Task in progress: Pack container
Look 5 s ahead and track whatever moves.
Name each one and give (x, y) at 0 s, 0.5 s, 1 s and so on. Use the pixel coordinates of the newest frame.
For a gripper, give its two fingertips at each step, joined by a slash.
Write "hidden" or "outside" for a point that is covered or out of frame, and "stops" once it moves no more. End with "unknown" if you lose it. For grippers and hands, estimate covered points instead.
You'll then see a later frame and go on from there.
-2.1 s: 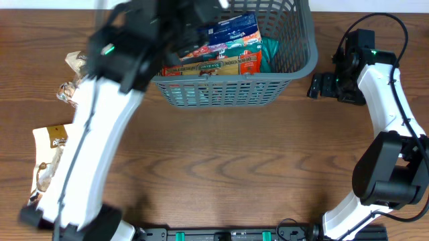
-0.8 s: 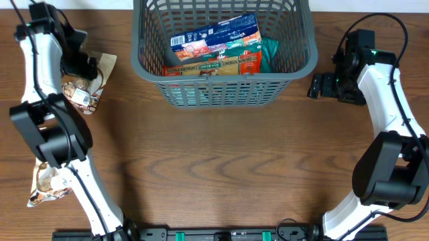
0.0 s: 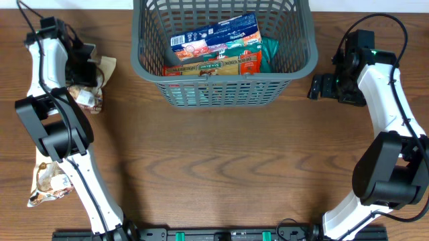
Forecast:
beige and brown snack pouch: (90, 83) (119, 44) (189, 29) (222, 47) (217, 53) stops
robot's left gripper: (89, 82)/(90, 82) (56, 6)/(59, 6) (207, 9)/(209, 12) (214, 43)/(220, 59) outside/(192, 24) (49, 50)/(92, 62) (43, 151)/(92, 150) (38, 164)/(82, 152) (28, 160)/(69, 151) (38, 160)/(73, 159) (44, 166)/(76, 165)

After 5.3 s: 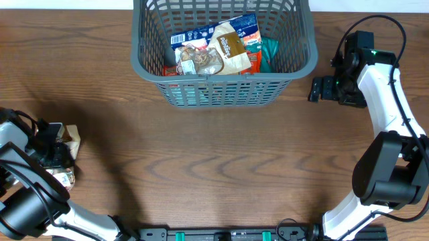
beige and brown snack pouch: (54, 164) (49, 135) (94, 63) (173, 39) (197, 41) (199, 45) stops
robot's left gripper: (53, 164)/(67, 164) (62, 151)/(63, 151) (85, 42)/(87, 42) (171, 21)/(173, 23) (210, 26)/(211, 28) (210, 26)/(216, 51) outside/(179, 25) (38, 28)/(91, 33) (92, 93)/(134, 103) (109, 124)/(147, 137) (109, 124)/(147, 137)
robot's right gripper: (313, 98)/(345, 103) (313, 99)/(345, 103) (313, 99)/(345, 103) (313, 99)/(345, 104) (313, 100)/(345, 105) (313, 99)/(345, 103) (329, 46)/(366, 47) (336, 44)/(377, 46) (314, 99)/(355, 99) (303, 143)/(341, 142) (302, 151)/(340, 150)

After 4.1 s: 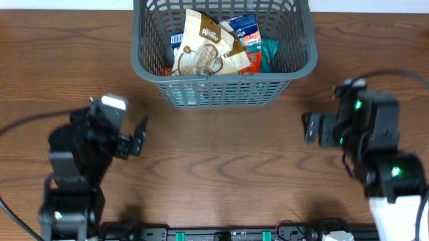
robot's left gripper: (102, 108)/(142, 120) (109, 124)/(147, 136) (109, 124)/(147, 137) (109, 124)/(147, 137) (109, 124)/(147, 137) (109, 124)/(147, 137) (109, 124)/(147, 137) (109, 125)/(147, 137) (116, 139)/(154, 150) (109, 132)/(146, 136) (106, 135)/(144, 137)
robot's right gripper: (305, 121)/(344, 120) (303, 147)/(340, 146) (302, 151)/(340, 150) (310, 157)/(349, 157) (300, 139)/(337, 137) (294, 140)/(331, 134) stops

